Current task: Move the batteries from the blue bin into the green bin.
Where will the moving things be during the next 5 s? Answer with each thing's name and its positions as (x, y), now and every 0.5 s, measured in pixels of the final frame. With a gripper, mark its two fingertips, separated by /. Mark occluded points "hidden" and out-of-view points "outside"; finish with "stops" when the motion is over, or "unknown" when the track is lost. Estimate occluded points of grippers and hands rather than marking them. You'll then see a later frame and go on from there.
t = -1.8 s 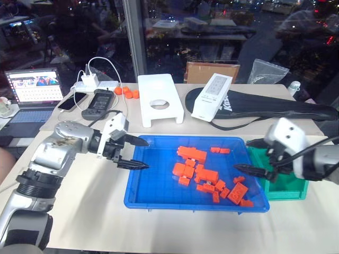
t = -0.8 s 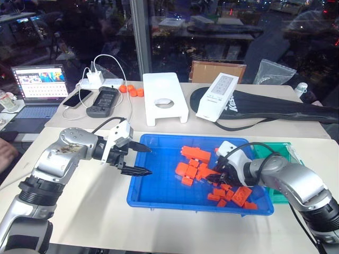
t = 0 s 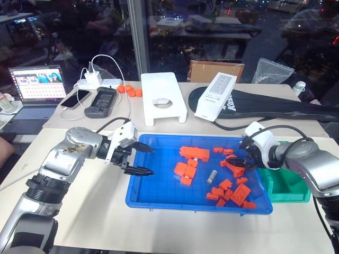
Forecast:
grey battery: (212, 177) (212, 176) (213, 173) (211, 173) (208, 177) (228, 174) (255, 170) (272, 177) hidden hidden hidden
orange double brick: (185, 170) (185, 170) (186, 170) (185, 170) (186, 170) (185, 170) (184, 170) (183, 170) (185, 170) (186, 169) (180, 162)
left gripper: (154, 151)/(155, 173) (154, 152)/(154, 174) (154, 151)/(154, 173) (156, 149)/(156, 171) (156, 149)/(156, 170) (164, 142)/(164, 163) (175, 132)/(174, 155) (183, 125)/(182, 148) (168, 134)/(169, 156) (162, 138)/(163, 160) (161, 138)/(162, 160)
right gripper: (235, 156)/(226, 160) (222, 159)/(210, 174) (215, 166)/(209, 173) (220, 155)/(228, 164) (213, 167)/(210, 177) (232, 169)/(226, 177) (258, 167)/(253, 172) (284, 162)/(273, 169) (222, 161)/(211, 176) (194, 162)/(185, 175) (186, 157)/(179, 167)

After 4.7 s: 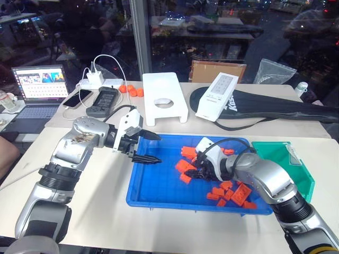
grey battery: hidden (190, 171) (189, 171) (189, 170) (188, 170) (186, 169) (185, 168) (185, 169) (185, 170) (221, 159) (276, 158)
orange double brick: (186, 168) (175, 159) (170, 165) (164, 172) (163, 174) (162, 174) (161, 174) (162, 174) (164, 174) (165, 174) (162, 174)
small orange brick: (185, 178) (184, 179) (184, 179) (183, 179) (195, 180) (213, 182) (232, 184) (233, 183) (235, 184) (236, 184) (232, 182)
small orange brick: (195, 162) hidden hidden (195, 162) (194, 162) (194, 162) (193, 162) hidden hidden (202, 166) (199, 165)
left gripper: (161, 139)/(162, 161) (162, 137)/(163, 160) (162, 137)/(163, 160) (163, 138)/(164, 160) (162, 138)/(162, 160) (162, 139)/(162, 161) (162, 140)/(162, 162) (161, 137)/(161, 160) (159, 134)/(159, 157) (171, 128)/(170, 150) (179, 126)/(179, 150)
right gripper: (193, 164)/(184, 173) (182, 153)/(175, 163) (186, 163)/(180, 177) (190, 173)/(184, 192) (200, 172)/(193, 190) (217, 169)/(209, 185) (235, 165)/(226, 179) (206, 160)/(200, 174) (187, 166)/(185, 173) (225, 156)/(221, 162) (274, 154)/(269, 160)

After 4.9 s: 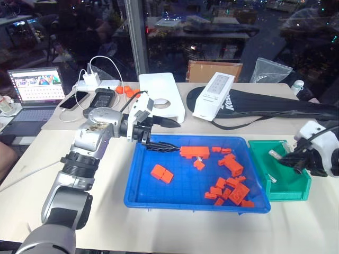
grey battery: (276, 155) (276, 169) (280, 176) hidden hidden hidden hidden hidden hidden (280, 176) (279, 175)
grey battery: (199, 156) (198, 156) (199, 157) (197, 157) (190, 155) (187, 154) (188, 154) (188, 154) (191, 155) (259, 147) (274, 163)
long orange brick: (194, 152) (194, 152) (195, 152) (195, 151) (197, 163) (193, 176) (189, 183) (185, 189) stops
left gripper: (181, 126)/(180, 149) (172, 129)/(173, 151) (164, 131)/(165, 153) (161, 132)/(163, 153) (163, 131)/(165, 152) (162, 132)/(165, 153) (161, 133)/(163, 154) (159, 134)/(162, 156) (158, 137)/(161, 158) (178, 127)/(179, 150) (189, 125)/(190, 147)
right gripper: (282, 156)/(278, 161) (241, 144)/(233, 155) (211, 142)/(203, 155) (203, 145)/(195, 156) (203, 156)/(196, 169) (196, 160)/(191, 174) (191, 152)/(184, 167) (187, 146)/(179, 161) (193, 148)/(186, 160) (262, 142)/(250, 154) (284, 150)/(268, 164)

